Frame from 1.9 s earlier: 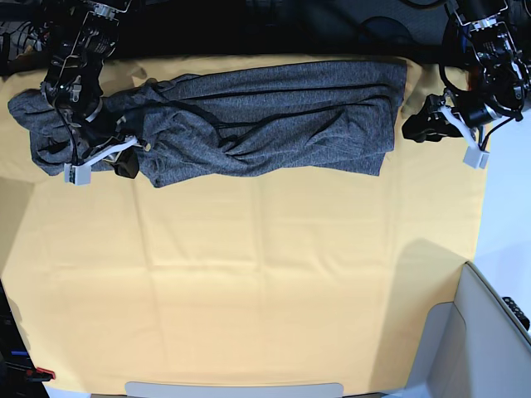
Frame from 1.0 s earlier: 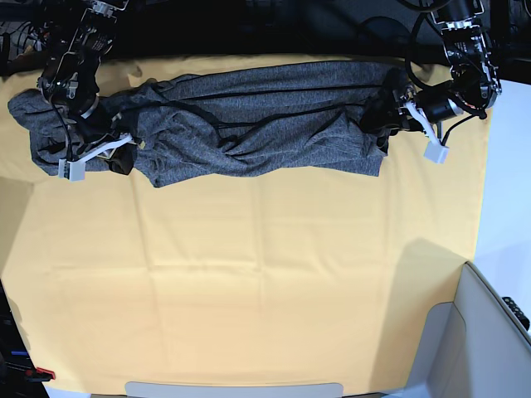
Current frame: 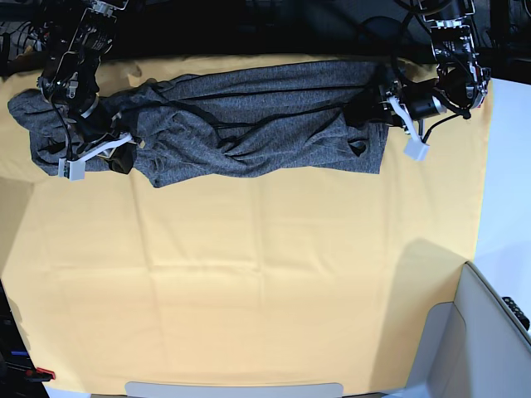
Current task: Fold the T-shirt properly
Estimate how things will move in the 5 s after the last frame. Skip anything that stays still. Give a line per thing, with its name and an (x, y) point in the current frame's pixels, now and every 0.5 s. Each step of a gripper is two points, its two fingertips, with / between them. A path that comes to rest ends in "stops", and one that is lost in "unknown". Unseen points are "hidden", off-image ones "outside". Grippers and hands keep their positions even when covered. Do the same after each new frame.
dark grey T-shirt: (215, 123) (214, 123) (196, 124) (168, 126) (155, 127) stops
robot's left gripper: (355, 115)/(346, 113) (350, 115)/(349, 114) (313, 130)/(311, 130) (234, 139)/(232, 138) (175, 138)/(174, 137) (176, 149)/(175, 148) (171, 151)/(169, 149) (160, 157)/(149, 147) (141, 138)/(131, 126) (112, 134)/(99, 120) (110, 128)/(98, 111)
robot's right gripper: (132, 167)/(131, 166) (132, 167)/(131, 166) (93, 173)/(91, 172) (44, 149)/(43, 148) (36, 142)/(35, 141) (40, 135)/(39, 134) (45, 133)/(43, 132) (45, 133)/(43, 132) (61, 136)/(59, 135) stops

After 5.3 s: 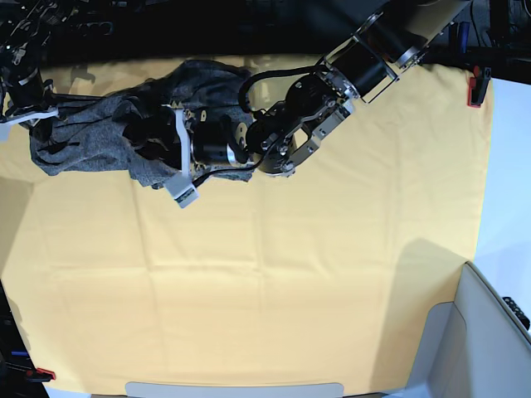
dark grey T-shirt: (153, 127) (153, 127) (153, 127) (153, 128) (153, 128) (153, 128) (153, 128) (155, 128) (170, 126) (184, 125) (194, 123)
robot's left gripper: (136, 147)/(126, 132) (176, 123)/(175, 122) (178, 114)/(177, 113) (148, 88)/(148, 87) (145, 88)/(145, 87) (166, 89)/(161, 81) (165, 86)/(161, 79) (165, 87)/(160, 79) (165, 89)/(161, 81) (219, 120)/(213, 114) (259, 127)/(256, 125)
robot's right gripper: (50, 137)/(49, 137) (55, 135)/(54, 134) (55, 134)/(54, 133) (55, 134)/(54, 133) (36, 147)/(26, 141) (35, 142)/(17, 134) (55, 152)/(37, 143) (68, 144)/(50, 137) (66, 135)/(65, 134) (105, 144)/(103, 144) (218, 149)/(216, 150)

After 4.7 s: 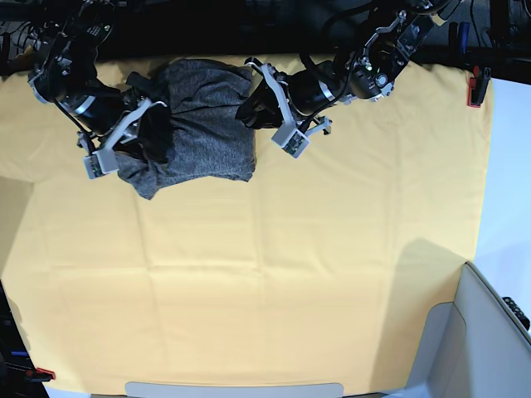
dark grey T-shirt: (190, 124) (197, 122) (203, 120) (203, 120) (204, 120) (215, 119) stops
robot's left gripper: (241, 118)/(234, 112) (272, 135)/(269, 133) (296, 143)/(293, 141) (298, 134)/(295, 132) (296, 124)/(293, 122) stops
robot's right gripper: (156, 152)/(153, 152) (231, 134)/(229, 136) (254, 115)/(237, 125) (258, 145)/(239, 157) (146, 144)/(145, 144) (202, 132)/(201, 132) (167, 144)/(167, 144) (212, 139)/(212, 139) (260, 99)/(259, 99) (261, 116)/(260, 116) (205, 113)/(204, 113)

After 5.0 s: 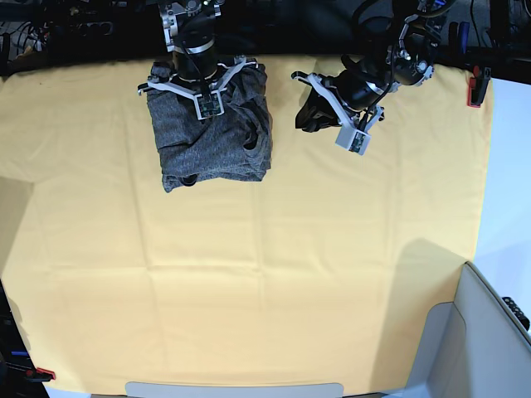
robot's left gripper: (299, 124)/(296, 123) (300, 123)/(297, 122) (300, 123)/(297, 121) (302, 113)/(297, 111) (302, 111)/(296, 109) (303, 109)/(298, 107) (303, 108)/(297, 106) (302, 88)/(286, 81) (286, 80)/(269, 69) (268, 79)/(254, 67) (250, 63)/(246, 59)
robot's right gripper: (205, 113)/(204, 113) (254, 72)/(254, 73) (250, 137)/(250, 137) (151, 167)/(116, 173) (165, 160)/(140, 161) (170, 173)/(150, 173) (199, 170)/(179, 172) (188, 161)/(182, 161) stops

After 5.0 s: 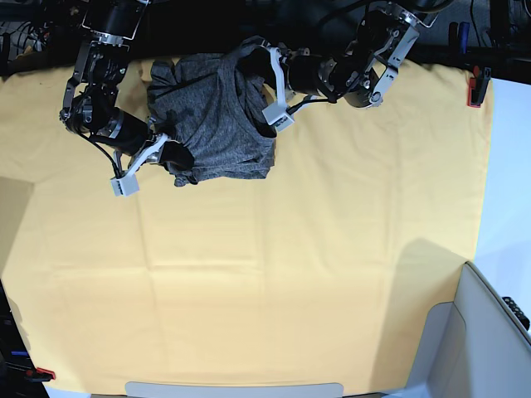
dark grey T-shirt: (215, 112) (212, 126) (216, 137) (220, 144) (222, 147) stops
robot's left gripper: (250, 63)/(246, 59) (269, 102)/(267, 101) (269, 148)/(267, 147) (269, 177)/(267, 176) (261, 186)/(259, 185) (270, 211)/(253, 206) (315, 207)/(299, 203) (283, 123)/(282, 123) (272, 115)/(271, 115) (272, 110)/(271, 110) (276, 104)/(275, 104)
robot's right gripper: (191, 160)/(186, 160) (171, 154)/(166, 154) (174, 137)/(169, 136) (187, 125)/(182, 124) (206, 122)/(201, 122) (193, 128)/(168, 130) (154, 173)/(140, 172) (217, 184)/(217, 184) (197, 186)/(197, 186) (159, 204)/(159, 204) (188, 174)/(187, 174)

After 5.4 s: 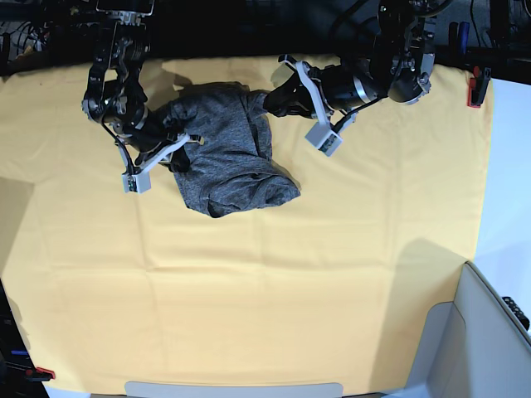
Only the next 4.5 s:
robot's left gripper: (268, 105)/(267, 104) (258, 96)/(257, 95) (258, 96)/(257, 95) (261, 95)/(260, 95) (261, 95)/(260, 94) (264, 95)/(263, 94) (280, 112)/(279, 111) (267, 107)/(267, 106) (259, 100)/(258, 100) (275, 103)/(274, 102)
robot's right gripper: (189, 159)/(188, 159) (172, 173)/(171, 173) (106, 142)/(105, 142) (148, 142)/(147, 142) (192, 110)/(191, 110) (125, 130)/(124, 130) (173, 124)/(173, 124) (212, 106)/(212, 106) (202, 94)/(202, 95) (167, 110)/(167, 111)

